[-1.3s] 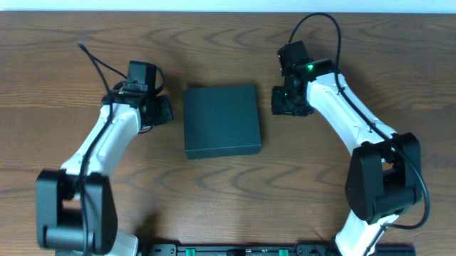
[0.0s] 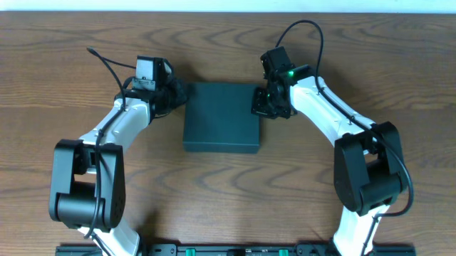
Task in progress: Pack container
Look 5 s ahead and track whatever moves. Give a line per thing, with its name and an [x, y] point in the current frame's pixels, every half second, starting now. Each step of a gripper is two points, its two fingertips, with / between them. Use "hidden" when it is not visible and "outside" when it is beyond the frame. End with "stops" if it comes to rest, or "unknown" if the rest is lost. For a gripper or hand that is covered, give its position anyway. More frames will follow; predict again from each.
dark green box: [222, 117] [224, 113] [227, 109] [231, 106] [235, 103] stops
left gripper: [186, 91]/[186, 94] [190, 88]/[190, 91] [190, 86]/[190, 89] [194, 84]/[194, 87] [198, 83]/[198, 86] [183, 80]/[184, 83] [145, 73]/[146, 79] [122, 129]/[95, 135] [122, 193]/[70, 196] [128, 198]/[77, 200] [133, 178]/[90, 182]
right gripper: [254, 103]/[254, 100] [257, 93]/[258, 90] [260, 85]/[261, 82] [265, 82]/[266, 79] [269, 80]/[270, 77] [281, 78]/[282, 74] [307, 76]/[310, 68] [338, 126]/[341, 105] [339, 174]/[371, 151] [322, 178]/[370, 160] [308, 169]/[350, 154]

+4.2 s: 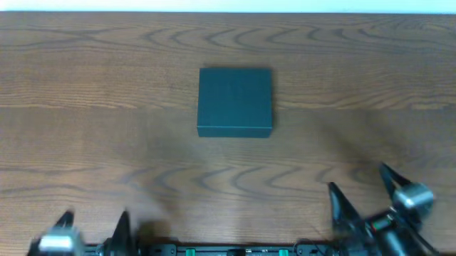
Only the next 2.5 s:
left gripper: [125, 210]/[70, 210] [130, 190]/[82, 193] [135, 170]/[95, 175] [140, 151]/[108, 158] [136, 147]/[101, 158] [135, 146]/[98, 158]
right gripper: [331, 183]/[382, 164] [317, 174]/[362, 158] [303, 166]/[342, 152] [289, 158]/[322, 146] [303, 151]/[339, 142] [309, 149]/[346, 141]

